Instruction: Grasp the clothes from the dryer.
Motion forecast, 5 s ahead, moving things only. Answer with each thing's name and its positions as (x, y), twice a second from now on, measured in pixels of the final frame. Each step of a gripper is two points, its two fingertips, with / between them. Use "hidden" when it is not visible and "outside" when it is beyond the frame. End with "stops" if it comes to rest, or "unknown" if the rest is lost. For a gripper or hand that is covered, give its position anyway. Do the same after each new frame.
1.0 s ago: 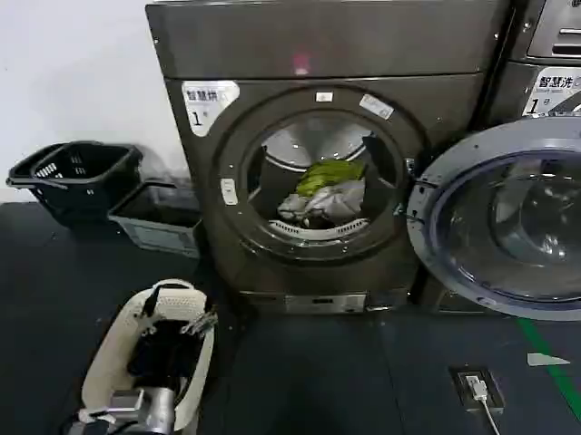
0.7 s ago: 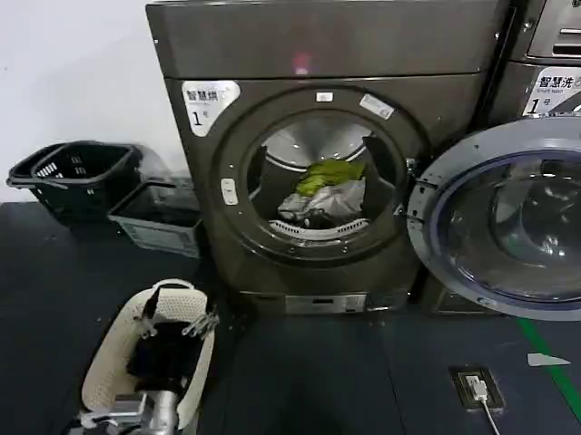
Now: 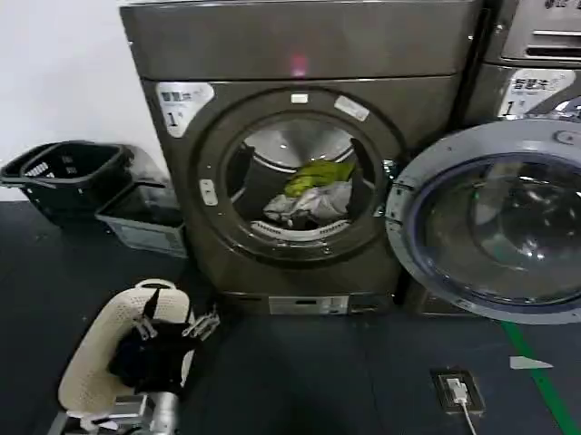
white garment with red print: (310, 203) (297, 202) (286, 202) (276, 202) (269, 202) (265, 204) (268, 211) (271, 222) (271, 230) (271, 237) (273, 240)
black two-finger gripper: (159, 288)/(212, 290) (161, 288)/(213, 289) (163, 288)/(215, 287) (165, 288)/(218, 286) (167, 286)/(220, 284) (166, 284)/(219, 283) (168, 280)/(220, 278) (167, 281)/(220, 279) (171, 273)/(223, 271) (176, 263)/(227, 261) (192, 231)/(236, 231)

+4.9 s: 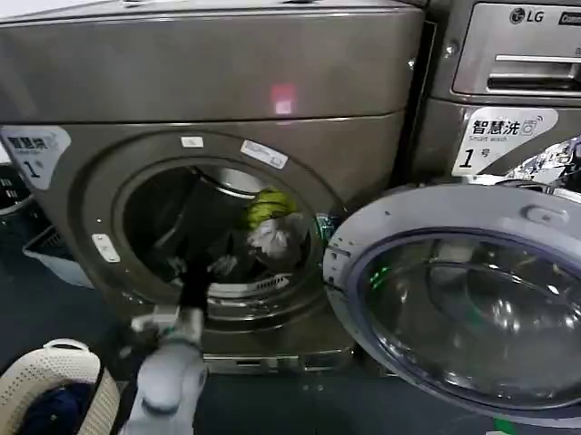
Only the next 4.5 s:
white garment with red print: (273, 240) (273, 240) (274, 240) (274, 241) (275, 242) (277, 243) (274, 241) (270, 233) (258, 228) (245, 224)
black two-finger gripper: (185, 237)/(231, 235) (222, 207)/(256, 218) (245, 195)/(271, 215) (251, 210)/(270, 233) (256, 226)/(269, 251) (260, 231)/(268, 246) (261, 228)/(267, 235) (271, 197)/(277, 201) (249, 187)/(255, 190) (226, 178)/(232, 179)

